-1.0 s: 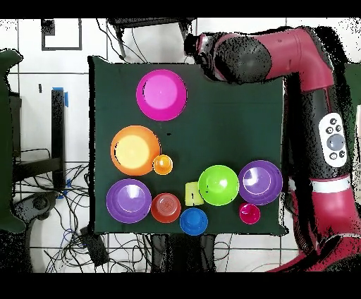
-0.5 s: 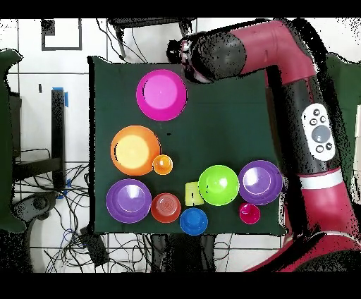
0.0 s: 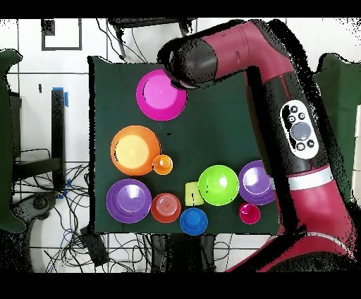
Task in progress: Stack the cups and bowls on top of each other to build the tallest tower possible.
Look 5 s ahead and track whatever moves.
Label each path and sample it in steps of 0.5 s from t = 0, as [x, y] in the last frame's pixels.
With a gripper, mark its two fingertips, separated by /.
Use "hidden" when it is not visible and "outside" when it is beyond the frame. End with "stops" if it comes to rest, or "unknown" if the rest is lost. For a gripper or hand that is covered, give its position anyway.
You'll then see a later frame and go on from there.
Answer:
pink bowl: [162, 95] [162, 95] [162, 95] [162, 95] [162, 95] [162, 95] [162, 95] [162, 95] [165, 107] [177, 128] [183, 140]
gripper: [180, 58]/[193, 59] [189, 69]/[202, 69] [187, 74]/[200, 75] [164, 74]/[176, 75] [142, 76]/[154, 76] [128, 68]/[140, 68] [128, 71]/[139, 71] [139, 69]/[149, 70] [146, 78]/[156, 81] [155, 101]/[165, 104] [162, 111]/[172, 114]

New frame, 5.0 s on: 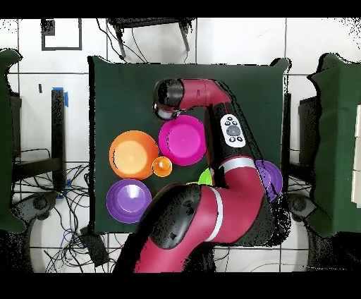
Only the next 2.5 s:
gripper: [162, 111]/[171, 114] [166, 111]/[176, 114] [169, 86]/[180, 90] [183, 53]/[194, 58] [216, 51]/[227, 56] [247, 63]/[257, 68]

